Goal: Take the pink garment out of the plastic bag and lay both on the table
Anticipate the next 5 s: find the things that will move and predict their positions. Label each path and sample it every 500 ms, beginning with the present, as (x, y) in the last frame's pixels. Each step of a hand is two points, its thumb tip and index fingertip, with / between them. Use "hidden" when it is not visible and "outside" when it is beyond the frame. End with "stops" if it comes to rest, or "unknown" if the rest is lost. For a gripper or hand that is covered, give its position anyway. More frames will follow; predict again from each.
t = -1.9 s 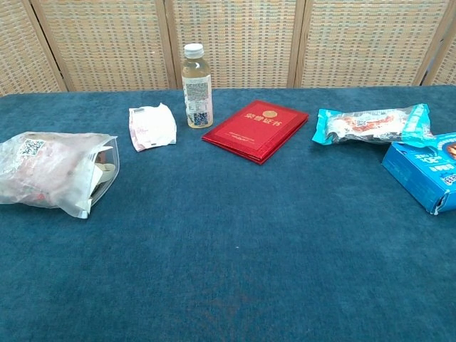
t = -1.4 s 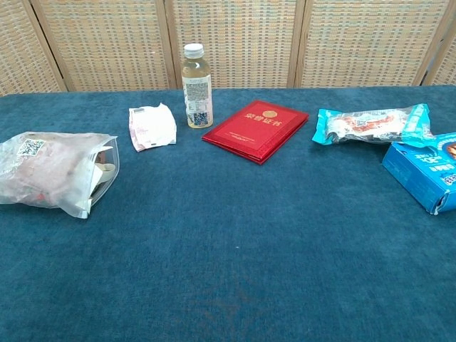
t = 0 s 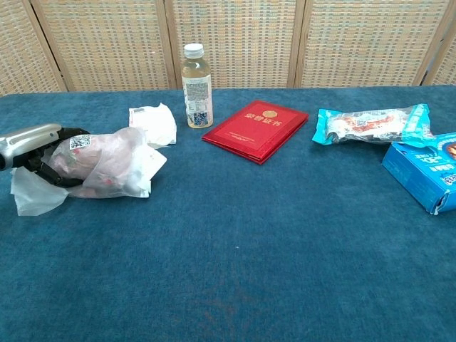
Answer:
translucent plastic bag: (90, 169) (117, 109) (203, 75) (239, 65) (260, 61) (277, 63) (281, 60) (289, 62) (298, 69) (303, 77) (258, 110)
pink floral garment: (102, 163) (126, 101) (212, 66) (248, 56) (269, 52) (284, 54) (288, 50) (292, 51) (300, 58) (306, 67) (261, 98)
left robot hand: (83, 182)/(93, 136) (112, 132)/(106, 80) (197, 103)/(181, 54) (232, 89)/(212, 37) (252, 81)/(230, 25) (268, 83)/(246, 26) (273, 78)/(248, 21) (279, 77)/(251, 20) (279, 95)/(257, 25) (263, 122)/(261, 27) (160, 132)/(178, 40)
right robot hand: outside outside outside outside outside (362, 10)/(346, 1) outside outside outside outside (306, 33)/(287, 13)

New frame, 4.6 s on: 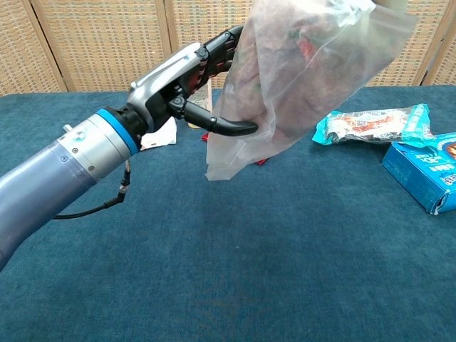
translucent plastic bag: (303, 78) (247, 118) (178, 164) (194, 141) (223, 145) (231, 143) (235, 147) (239, 149) (241, 149) (241, 136) (196, 132)
pink floral garment: (306, 68) (249, 105) (183, 152) (201, 133) (231, 135) (238, 134) (243, 137) (248, 139) (250, 139) (251, 128) (267, 112)
left robot hand: (257, 128)/(261, 27) (135, 133)/(157, 43) (64, 133)/(89, 47) (59, 170)/(94, 93) (80, 197)/(122, 131) (150, 205)/(191, 143) (180, 214)/(221, 158) (192, 215)/(222, 178) (196, 213)/(220, 186) (180, 202)/(205, 170) (121, 171)/(148, 132)
right robot hand: outside (306, 33)/(287, 13) (212, 107)/(187, 74) (224, 108)/(212, 81) (263, 112)/(250, 86) (272, 111)/(258, 84) (270, 105)/(257, 83) (275, 102)/(261, 82) (279, 100)/(264, 82) (287, 95)/(272, 72) (301, 86)/(289, 66)

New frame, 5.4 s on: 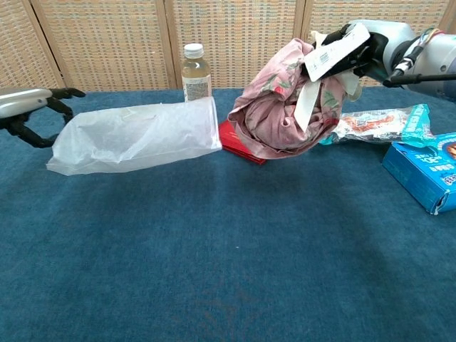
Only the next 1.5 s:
translucent plastic bag: (138, 136) (32, 145) (32, 149) (32, 154)
pink floral garment: (289, 102) (305, 111) (308, 153) (310, 195)
right robot hand: (314, 76)/(304, 66) (331, 83)/(318, 63) outside outside

